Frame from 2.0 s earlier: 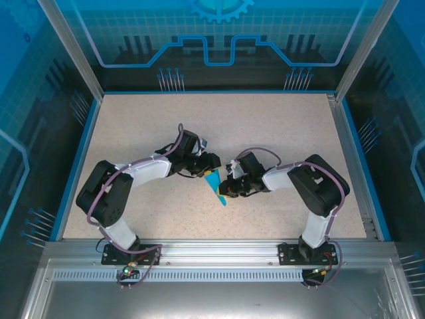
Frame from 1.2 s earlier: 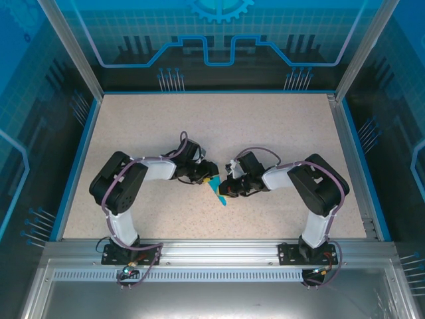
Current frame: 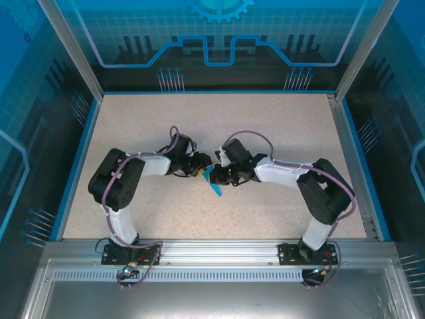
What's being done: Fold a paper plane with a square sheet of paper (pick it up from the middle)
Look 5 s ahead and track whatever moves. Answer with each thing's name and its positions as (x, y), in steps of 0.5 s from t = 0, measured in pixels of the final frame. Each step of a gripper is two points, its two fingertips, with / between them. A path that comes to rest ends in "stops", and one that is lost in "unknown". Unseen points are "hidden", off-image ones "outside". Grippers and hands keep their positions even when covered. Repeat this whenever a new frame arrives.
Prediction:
robot's left gripper: (206, 170)/(211, 165) (207, 173)/(212, 169) (205, 173)/(210, 168) (193, 165)/(199, 159) (195, 154)/(201, 149) (208, 172)/(214, 168) stops
robot's right gripper: (210, 181)/(210, 181) (212, 184)/(212, 184) (214, 187)/(214, 187) (214, 187)/(214, 187) (214, 188)/(214, 188) (214, 188)/(214, 188) (213, 189)/(213, 189) (214, 192)/(214, 192) (220, 201)/(220, 201) (226, 198)/(227, 198) (215, 187)/(216, 187)

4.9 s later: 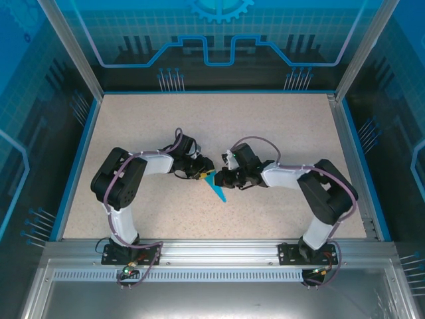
robot's left gripper: (208, 174)/(213, 170) (208, 174)/(213, 170) (208, 174)/(213, 170) (205, 171)/(212, 166) (208, 169)/(215, 166) (210, 177)/(215, 173) (204, 171)/(209, 168) (194, 162)/(200, 158) (188, 156)/(196, 150) (187, 165)/(198, 159) (188, 173)/(204, 166)
robot's right gripper: (214, 183)/(215, 183) (215, 190)/(216, 190) (217, 191)/(217, 191) (217, 191)/(217, 191) (217, 191)/(217, 191) (217, 191)/(217, 191) (217, 191)/(217, 191) (217, 191)/(217, 191) (214, 192)/(214, 192) (221, 189)/(223, 190) (231, 182)/(241, 184)

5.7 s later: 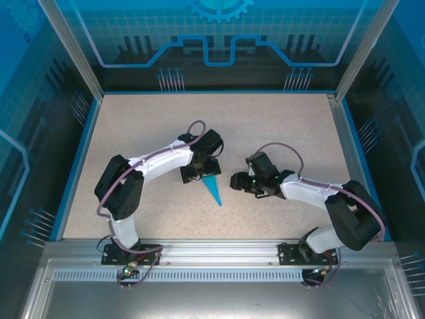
teal paper plane: (209, 178) (209, 178) (207, 178) (206, 179) (206, 179) (206, 179) (206, 179) (210, 177) (223, 168) (224, 169) (225, 171)
robot's left gripper: (191, 180)/(212, 175) (192, 180)/(214, 175) (191, 179)/(200, 175) (192, 180)/(195, 178) (192, 180)/(195, 179) (192, 180)/(196, 179) (192, 180)/(196, 179) (190, 177)/(196, 174) (182, 173)/(191, 168) (175, 174)/(188, 166) (174, 175)/(188, 166)
robot's right gripper: (233, 183)/(244, 186) (234, 186)/(245, 189) (228, 185)/(239, 188) (210, 183)/(220, 183) (208, 186)/(218, 185) (206, 189)/(214, 188) (208, 190)/(212, 189) (213, 188)/(213, 188) (228, 177)/(228, 177) (228, 175)/(229, 174) (226, 180)/(228, 180)

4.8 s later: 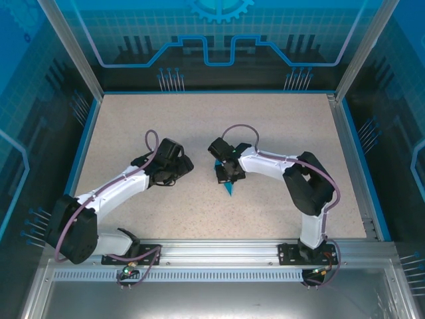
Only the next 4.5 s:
robot's left gripper: (174, 175)/(188, 166) (175, 176)/(188, 168) (176, 177)/(189, 169) (176, 177)/(189, 169) (176, 177)/(189, 169) (175, 175)/(188, 167) (171, 172)/(187, 164) (149, 160)/(172, 151) (122, 157)/(145, 149) (131, 153)/(154, 149)
robot's right gripper: (227, 179)/(227, 178) (226, 181)/(228, 181) (225, 180)/(228, 180) (223, 181)/(230, 181) (223, 180)/(230, 180) (221, 179)/(232, 179) (224, 164)/(238, 163) (277, 148)/(303, 149) (276, 160)/(299, 157) (273, 155)/(294, 151)

